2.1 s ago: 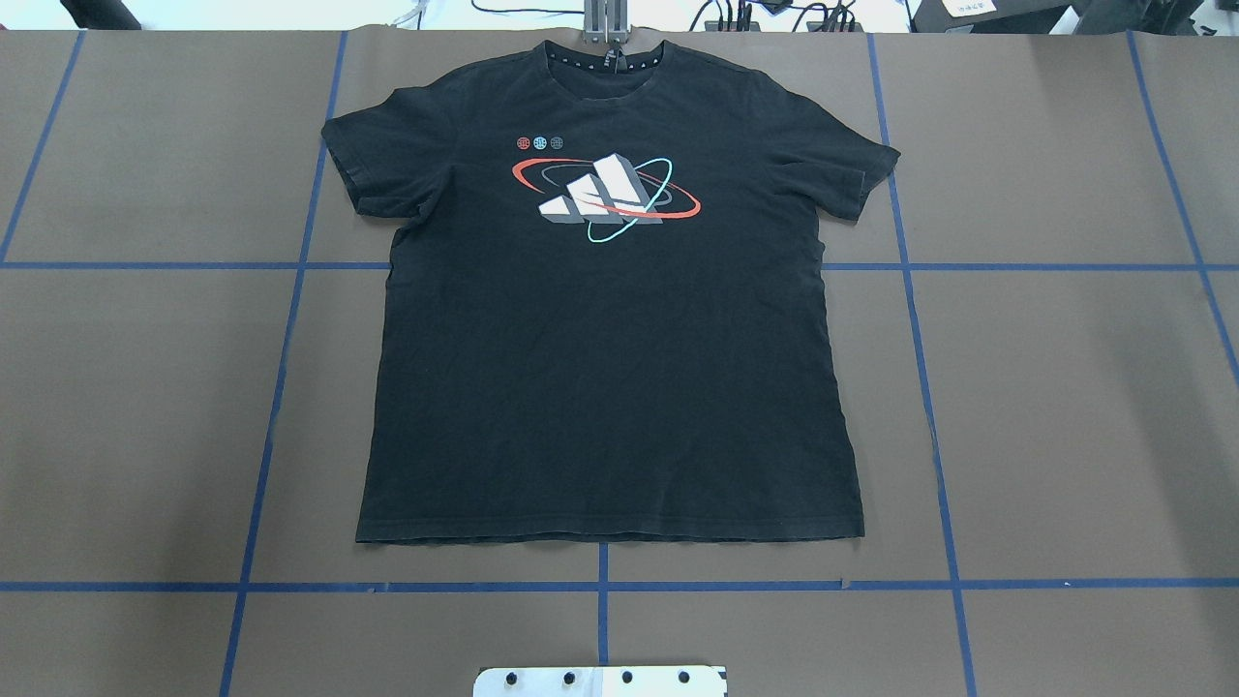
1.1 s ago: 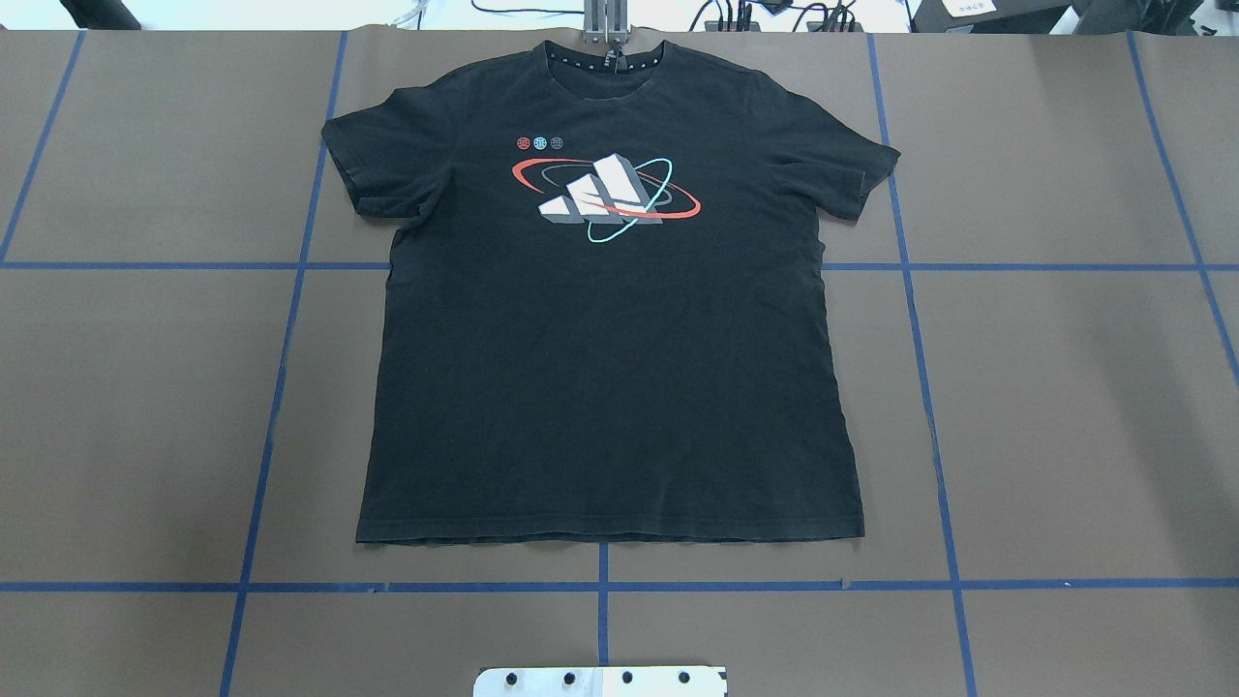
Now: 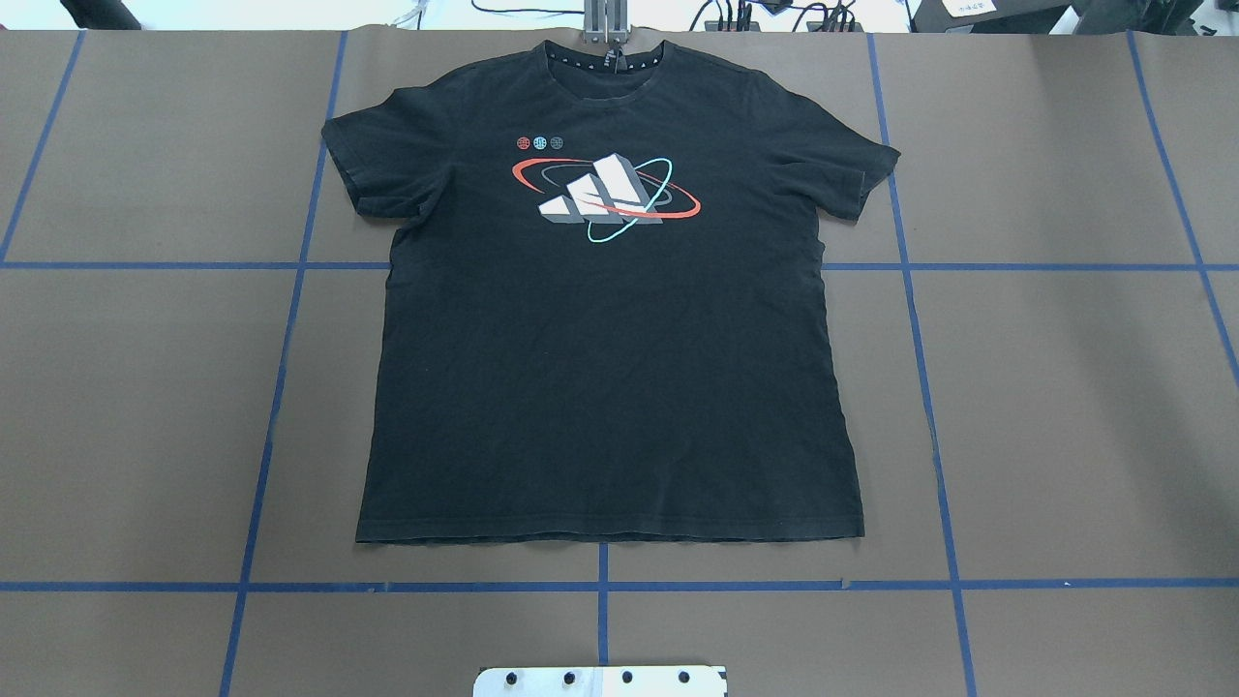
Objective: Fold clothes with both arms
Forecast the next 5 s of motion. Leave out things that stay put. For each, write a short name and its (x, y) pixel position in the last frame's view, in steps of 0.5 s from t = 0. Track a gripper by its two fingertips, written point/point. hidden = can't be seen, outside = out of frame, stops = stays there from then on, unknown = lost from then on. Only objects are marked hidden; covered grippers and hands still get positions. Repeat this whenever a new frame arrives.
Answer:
robot's left gripper: outside outside outside outside/(33, 149) (38, 127)/(92, 165) stops
robot's right gripper: outside (1237, 224)/outside (1125, 303)/(1202, 302) (1043, 381)/(1120, 386) (927, 457)/(1003, 463) (851, 490)/(915, 491) (843, 507)/(890, 507) (838, 514)/(874, 514) (847, 519)/(867, 518) (852, 518)/(865, 518) (846, 474)/(896, 475)

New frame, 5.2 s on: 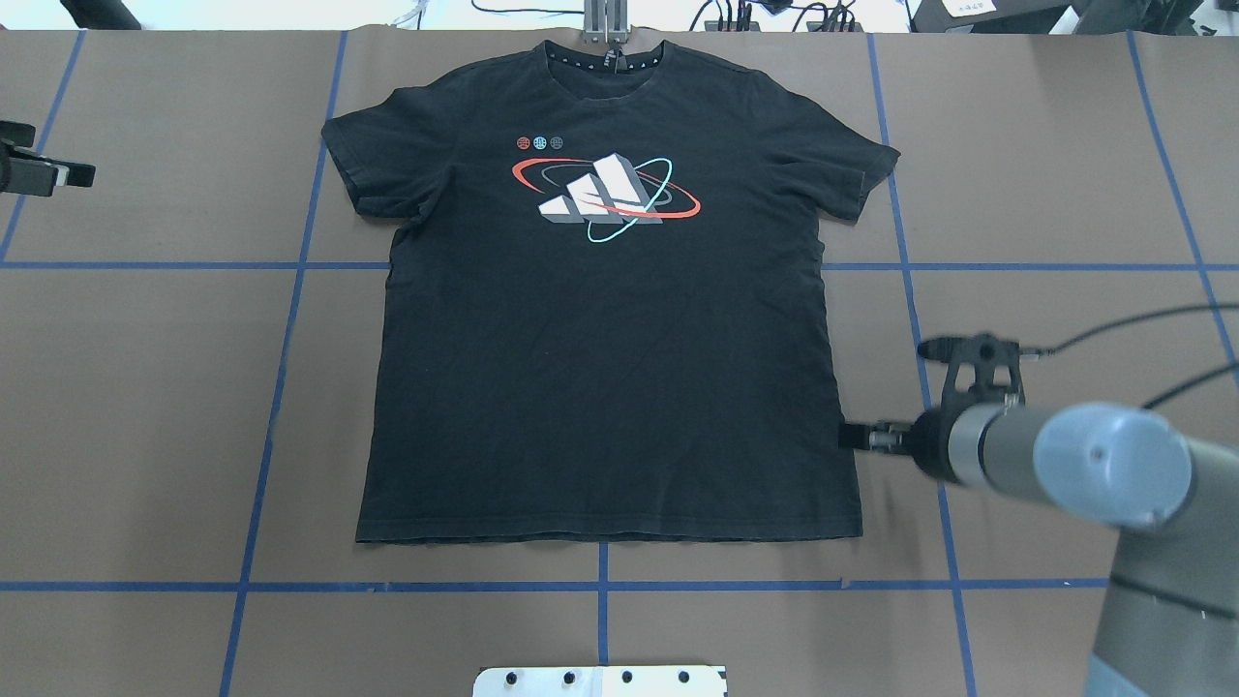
robot's right gripper: (848, 414)/(913, 417) (836, 242)/(907, 247) (862, 157)/(928, 159) (878, 150)/(935, 151) (884, 154)/(924, 155) (878, 154)/(911, 154) (881, 158)/(901, 157) (883, 146)/(883, 146) (802, 122)/(802, 122) (711, 131)/(711, 131) (677, 126)/(677, 126)

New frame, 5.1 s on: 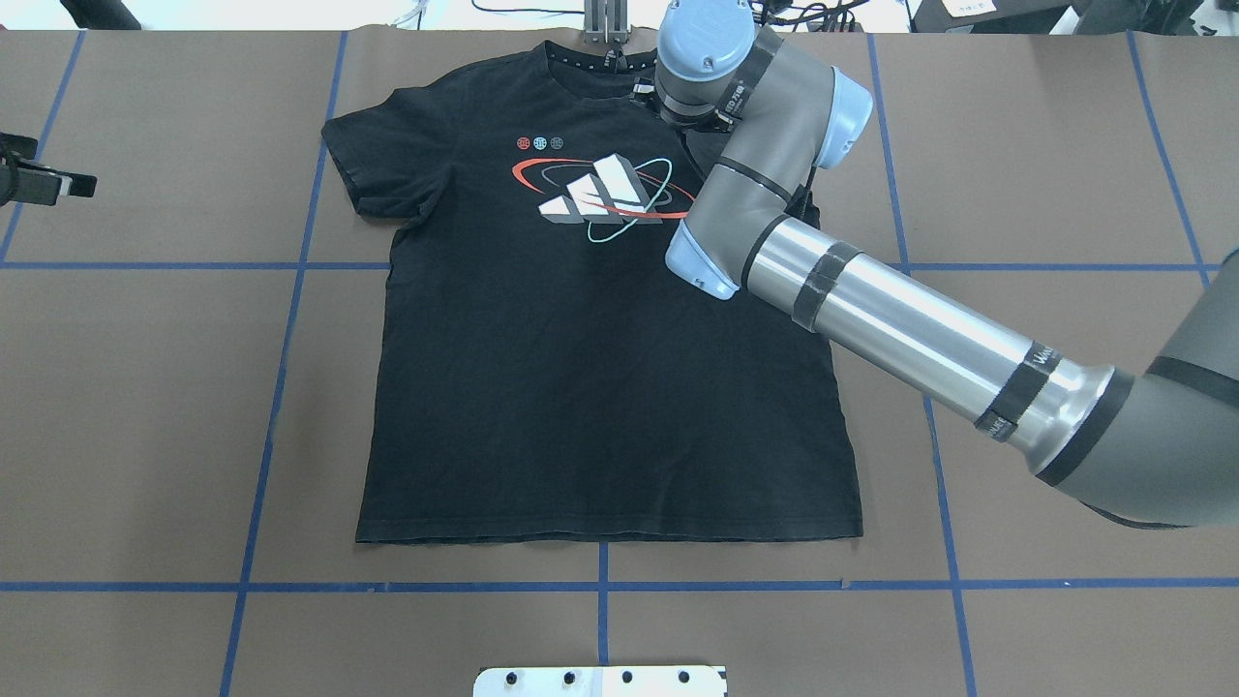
robot's left gripper: (39, 149)/(93, 185) (68, 130)/(122, 163) (156, 80)/(214, 104) (228, 87)/(290, 100) (286, 112)/(341, 119) (314, 114)/(347, 118) (327, 126)/(355, 129) (343, 126)/(350, 127) (336, 112)/(337, 112) (368, 96)/(368, 96) (491, 119)/(491, 119)
robot's right gripper: (675, 126)/(675, 126) (639, 108)/(676, 120) (694, 114)/(765, 124) (844, 144)/(917, 140) (900, 157)/(973, 149) stops

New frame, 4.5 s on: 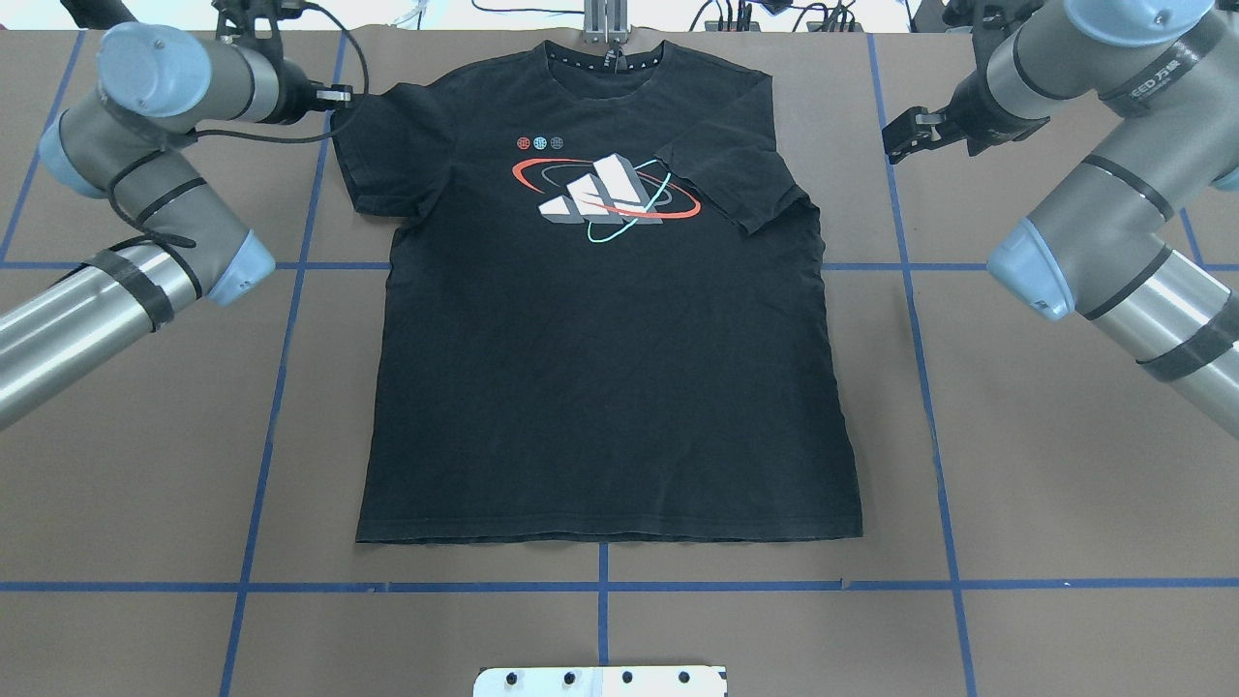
robot's left gripper: (373, 96)/(373, 96) (497, 120)/(497, 120) (525, 127)/(527, 127) (499, 124)/(549, 120) (456, 158)/(524, 169) (402, 270)/(468, 286) (318, 425)/(385, 436) (307, 499)/(369, 500) (351, 519)/(390, 517) stops
robot's right gripper: (894, 159)/(967, 151) (895, 159)/(967, 151) (894, 161)/(967, 153) (891, 158)/(964, 153) (897, 182)/(973, 189) (860, 290)/(938, 298) (802, 410)/(881, 413) (784, 444)/(862, 444) stops

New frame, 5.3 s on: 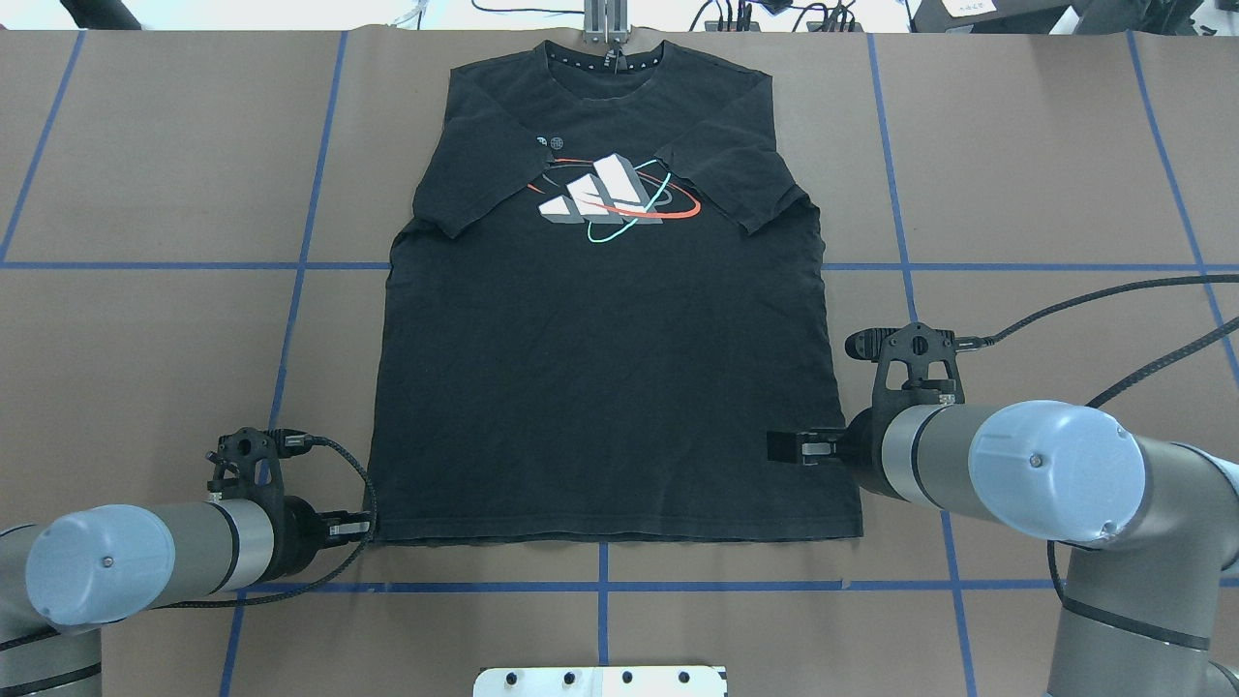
black printed T-shirt: (610, 306) (610, 306) (610, 306) (610, 306) (610, 306) (610, 306) (610, 306) (610, 306) (609, 309) (601, 378) (609, 440)
robot's left gripper: (364, 521)/(380, 519) (369, 521)/(370, 521) (372, 518)/(373, 518) (378, 516)/(379, 516) (377, 514)/(378, 514) (374, 512)/(374, 512) (373, 512)/(374, 512) (372, 511)/(373, 511) (367, 511)/(367, 511) (305, 555)/(305, 555) (301, 641)/(302, 641)
robot's right gripper: (780, 443)/(859, 443) (789, 447)/(868, 446) (811, 480)/(889, 479) (823, 522)/(898, 523) (832, 537)/(881, 538) (841, 538)/(874, 538) (852, 537)/(868, 537) (858, 534)/(866, 534) (858, 519)/(859, 519) (886, 606)/(886, 606) outside

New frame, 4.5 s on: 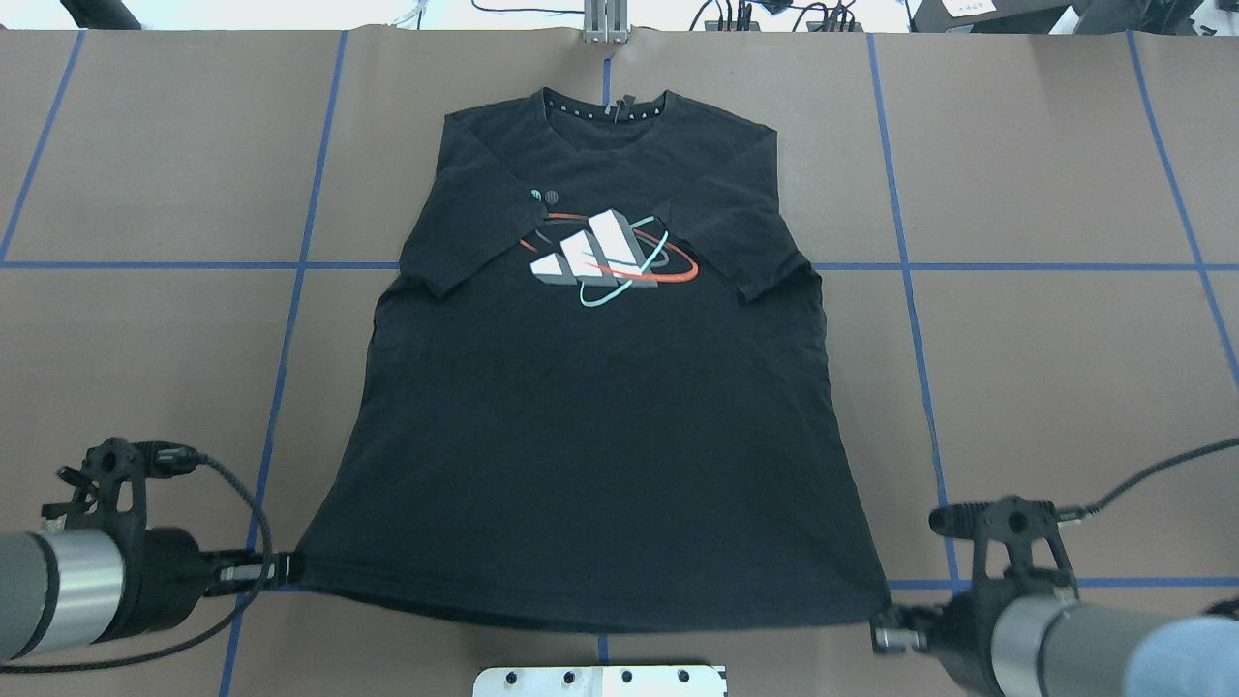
black printed T-shirt: (600, 381) (609, 443) (611, 403) (612, 357) (612, 330) (611, 306) (609, 291) (608, 287) (607, 282) stops
robot's left gripper: (304, 560)/(304, 560) (301, 642)/(302, 642) (338, 543)/(338, 543) (363, 378)/(363, 377) (381, 251)/(382, 251) (393, 168)/(394, 168) (397, 158)/(398, 158) (401, 166)/(401, 166) (389, 143)/(390, 143) (385, 135)/(388, 135) (359, 150)/(409, 157)
robot's right gripper: (887, 615)/(888, 615) outside (874, 559)/(875, 559) (840, 419)/(841, 419) (841, 313)/(842, 313) (829, 211)/(829, 211) (820, 166)/(820, 166) (825, 174)/(825, 174) (840, 164)/(841, 164) (846, 168)/(851, 169) (810, 168)/(862, 175)

